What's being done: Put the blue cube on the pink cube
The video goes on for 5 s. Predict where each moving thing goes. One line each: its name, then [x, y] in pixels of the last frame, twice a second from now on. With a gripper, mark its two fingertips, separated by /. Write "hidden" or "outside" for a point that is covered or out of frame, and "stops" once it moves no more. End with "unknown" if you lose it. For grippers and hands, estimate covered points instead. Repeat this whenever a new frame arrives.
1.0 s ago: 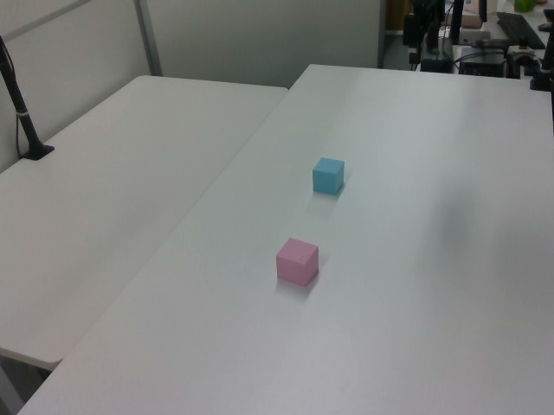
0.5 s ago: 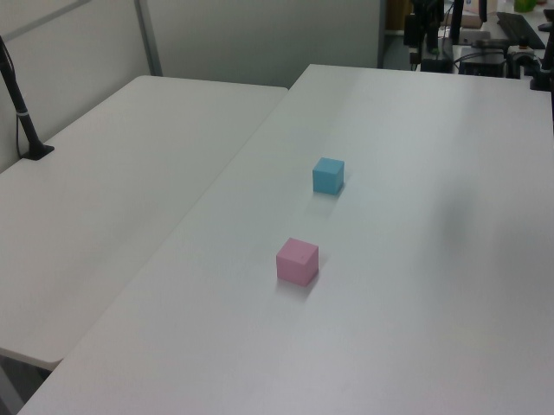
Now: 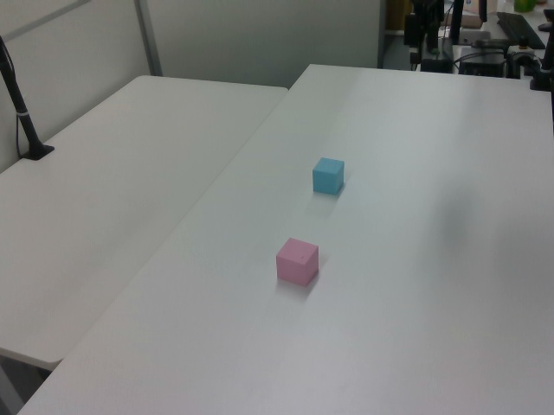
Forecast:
blue cube: [328, 176] [328, 176] [328, 176] [328, 176] [328, 176] [327, 176] [327, 176] [322, 180] [310, 194] [301, 224] [294, 237]
gripper: [432, 48]/[416, 64] [432, 48]/[416, 64] [428, 47]/[412, 63] [405, 61]/[390, 78] [372, 115]/[360, 134] [349, 157]/[337, 176] [347, 157]/[333, 175] [332, 174]/[322, 186] [318, 185]/[310, 199] [311, 217]/[301, 234] [305, 224]/[292, 247]

